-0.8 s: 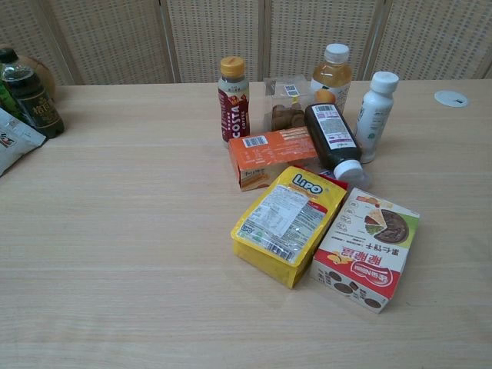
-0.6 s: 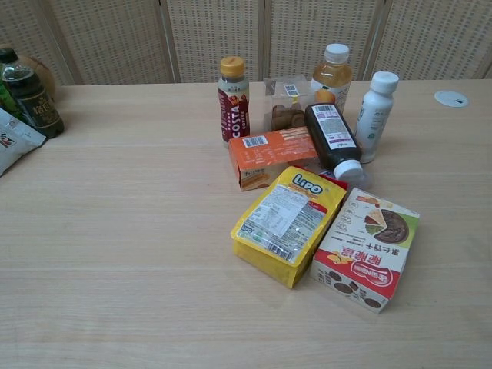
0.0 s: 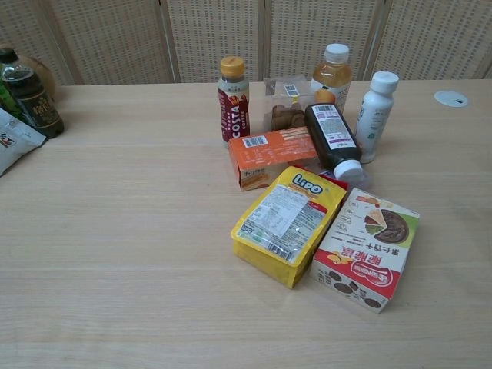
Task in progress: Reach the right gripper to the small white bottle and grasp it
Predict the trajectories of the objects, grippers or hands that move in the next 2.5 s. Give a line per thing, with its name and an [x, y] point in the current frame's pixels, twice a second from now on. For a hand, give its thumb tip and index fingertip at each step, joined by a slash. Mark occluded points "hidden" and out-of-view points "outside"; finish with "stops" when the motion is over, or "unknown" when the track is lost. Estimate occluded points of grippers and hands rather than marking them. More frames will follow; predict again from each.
small white bottle: [374, 117] [374, 117] [374, 117] [374, 117] [378, 124] [378, 79]
five-fingered robot hand: outside [439, 129]/[456, 74] [394, 116]/[415, 71] [373, 109]/[400, 68] [367, 100]/[390, 77] [367, 50]/[392, 26]

